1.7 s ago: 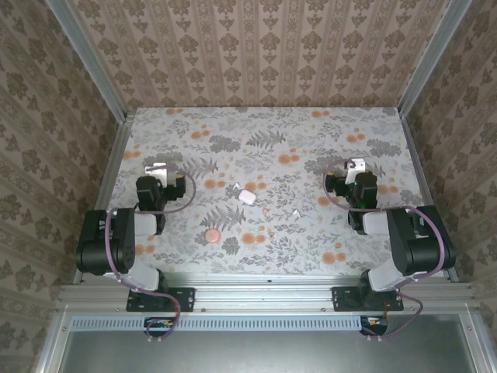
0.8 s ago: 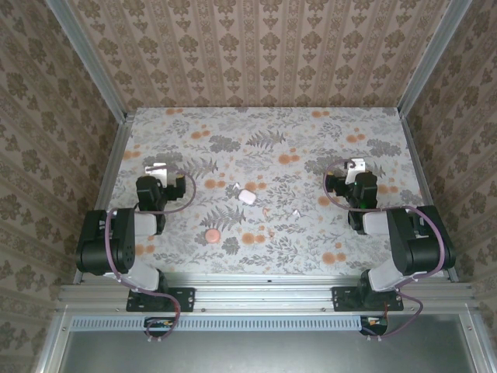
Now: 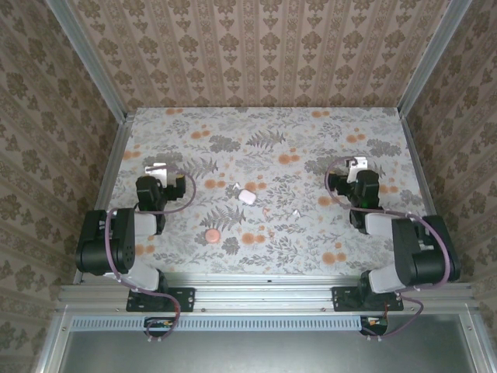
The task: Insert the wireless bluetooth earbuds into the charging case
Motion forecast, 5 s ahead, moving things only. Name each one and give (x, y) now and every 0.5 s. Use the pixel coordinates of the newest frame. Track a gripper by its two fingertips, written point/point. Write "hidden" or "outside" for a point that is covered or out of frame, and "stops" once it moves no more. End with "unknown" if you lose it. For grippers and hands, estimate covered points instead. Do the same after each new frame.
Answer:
round pink charging case: (212, 235) (212, 235) (212, 235) (212, 235) (212, 235) (215, 234) (232, 227) (248, 219) (256, 215) (259, 214) (260, 213)
robot's left gripper: (152, 176)/(178, 176) (160, 153)/(184, 152) (198, 197)/(215, 196) (198, 233)/(216, 234) (201, 234)/(219, 239) (207, 236)/(219, 240) (215, 226)/(224, 231) (244, 211)/(248, 221) (253, 213)/(254, 225) (255, 210)/(256, 222) (255, 209)/(257, 221)
robot's right gripper: (331, 171)/(358, 170) (320, 157)/(347, 161) (289, 206)/(313, 207) (280, 201)/(299, 204) (274, 200)/(298, 204) (277, 201)/(301, 204) (281, 205)/(302, 207) (279, 206)/(293, 208) (266, 209)/(275, 210) (259, 214)/(267, 215) (255, 215)/(261, 216)

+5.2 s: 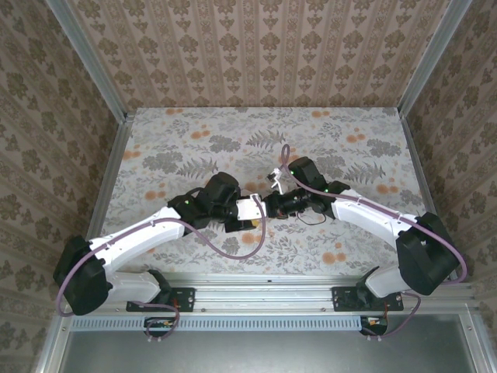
round pink charging case: (261, 212) (267, 207) (275, 207) (273, 210) (272, 213) (271, 215) (276, 212) (280, 208) (280, 211) (280, 214) (276, 213)
robot's left gripper: (255, 209)/(256, 221) (254, 193)/(260, 216) (258, 193)/(261, 214) (267, 203)/(266, 223) (269, 211)/(267, 224) (269, 215)/(268, 223) (273, 212)/(273, 216) (278, 204)/(278, 208) (277, 198)/(276, 215) (273, 206)/(271, 224) (274, 213)/(273, 225)
robot's right gripper: (255, 215)/(258, 215) (269, 207)/(272, 206) (279, 210)/(280, 207) (278, 216)/(278, 212) (276, 220)/(276, 216) (275, 220)/(275, 216) (279, 222)/(281, 205) (282, 210)/(284, 194) (284, 206)/(284, 201) (285, 217)/(285, 212) (279, 217)/(279, 213)

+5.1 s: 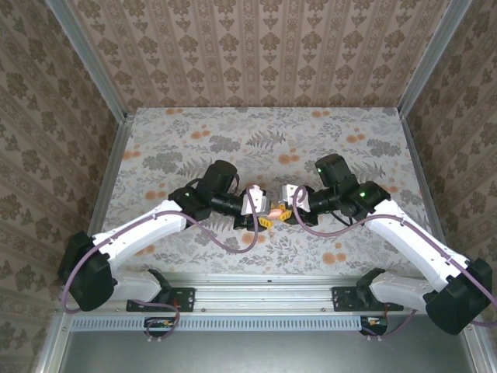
round pink charging case: (276, 213) (276, 211) (277, 208) (275, 205) (263, 196) (237, 189) (215, 186) (210, 188) stops
robot's left gripper: (274, 212)/(273, 225) (274, 214)/(273, 220) (274, 211)/(274, 217) (274, 211)/(274, 216) (264, 201)/(265, 206) (238, 192)/(241, 196) (215, 188)/(218, 191) (211, 192)/(214, 195) stops
robot's right gripper: (278, 216)/(278, 212) (277, 219)/(277, 209) (279, 214)/(280, 201) (286, 199)/(289, 186) (288, 187)/(294, 177) (278, 196)/(289, 194) (261, 202)/(271, 200) (259, 208)/(270, 206) (261, 212)/(270, 210) (264, 212)/(269, 211) (265, 210)/(269, 209)

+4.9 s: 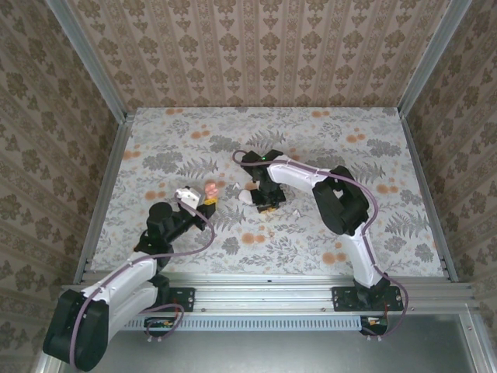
round pink charging case: (211, 190) (214, 190) (223, 189) (229, 185) (231, 182) (230, 179) stops
pink earbud: (266, 211) hidden hidden hidden (242, 173) (233, 174) stops
robot's left gripper: (212, 195)/(215, 197) (214, 194)/(218, 197) (222, 193)/(225, 196) (230, 191)/(233, 193) (232, 185)/(235, 188) stops
robot's right gripper: (265, 211)/(269, 211) (266, 207)/(270, 206) (265, 197)/(268, 196) (257, 182)/(260, 182) (248, 171)/(251, 170) (235, 172)/(237, 171) (232, 174)/(234, 173) (232, 174)/(234, 173) (233, 175)/(235, 174) (233, 176)/(238, 174) (239, 177)/(246, 173)

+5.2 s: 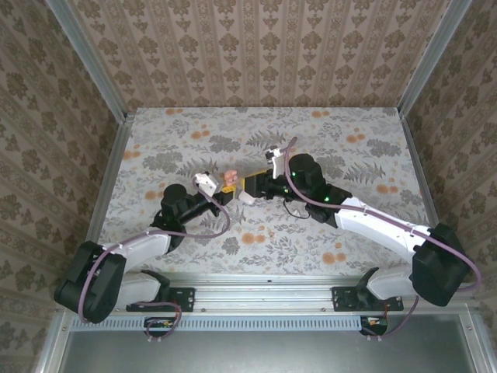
robot's right gripper: (242, 180)/(249, 177) (241, 185)/(248, 185) (234, 182)/(240, 182) (234, 181)/(240, 181) (233, 179)/(240, 180) (231, 179)/(237, 179) (240, 179)/(247, 179) (257, 186)/(265, 185) (267, 195)/(277, 195) (275, 201)/(285, 201) (270, 209)/(280, 210)

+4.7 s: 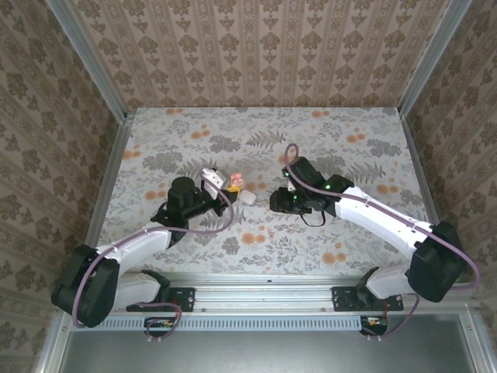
round pink charging case: (237, 180) (233, 184) (229, 187) (225, 190) (222, 189) (220, 189) (228, 192) (236, 195) (247, 191) (252, 189) (253, 188)
pink earbud: (236, 179) (232, 182) (228, 185) (224, 189) (221, 187) (219, 187) (227, 190) (236, 194) (246, 190) (252, 188) (252, 187)
robot's left gripper: (236, 185)/(239, 188) (230, 182)/(233, 185) (226, 184)/(229, 187) (225, 195)/(228, 198) (222, 193)/(225, 196) (220, 193)/(223, 196) (221, 193)/(224, 196) (234, 200)/(237, 203) (247, 197)/(249, 200) (253, 195)/(255, 198) (253, 193)/(255, 197)
robot's right gripper: (273, 205)/(283, 206) (271, 213)/(281, 213) (270, 219)/(280, 218) (268, 228)/(278, 227) (270, 235)/(278, 233) (268, 236)/(275, 234) (271, 234)/(276, 234) (273, 220)/(277, 220) (268, 198)/(272, 198) (262, 188)/(266, 188) (258, 184)/(262, 185)

